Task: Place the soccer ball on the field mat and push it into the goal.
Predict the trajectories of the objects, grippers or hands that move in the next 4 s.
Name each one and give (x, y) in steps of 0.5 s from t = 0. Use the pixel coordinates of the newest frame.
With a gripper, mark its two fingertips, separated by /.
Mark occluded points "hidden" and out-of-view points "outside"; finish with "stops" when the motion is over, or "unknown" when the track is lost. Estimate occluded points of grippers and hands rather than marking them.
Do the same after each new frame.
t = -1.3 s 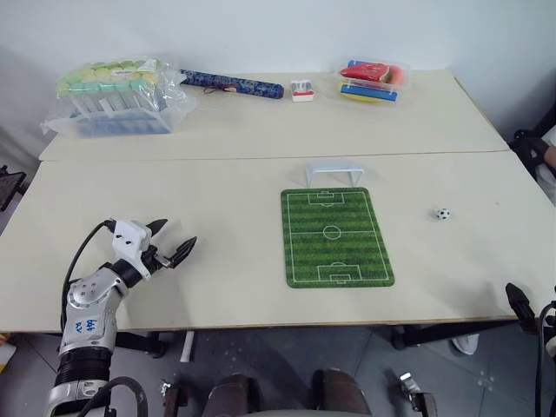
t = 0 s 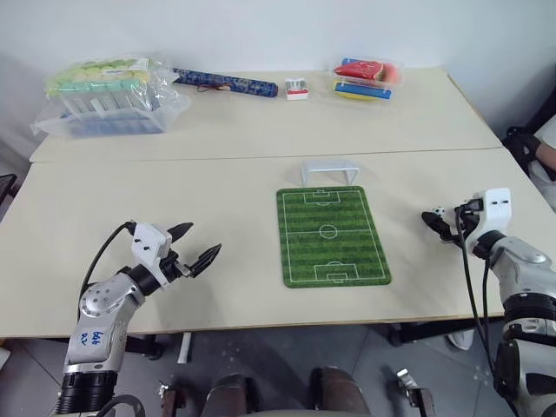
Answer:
small black and white soccer ball: (439, 213) (424, 202) (363, 229) (332, 267) (333, 268) (333, 268) (334, 268) (327, 225) (316, 175)
left gripper: (193, 223)/(222, 244) (196, 223)/(223, 246) (205, 245)/(221, 278) (200, 266)/(208, 306) (197, 259)/(208, 299) (198, 250)/(209, 290) (202, 249)/(210, 290) (198, 239)/(209, 278) (194, 224)/(208, 260)
right gripper: (422, 214)/(455, 209) (411, 202)/(428, 195) (354, 236)/(357, 224) (326, 275)/(321, 262) (327, 280)/(322, 261) (327, 280)/(320, 254) (326, 280)/(324, 275) (333, 227)/(333, 223) (346, 182)/(347, 178)

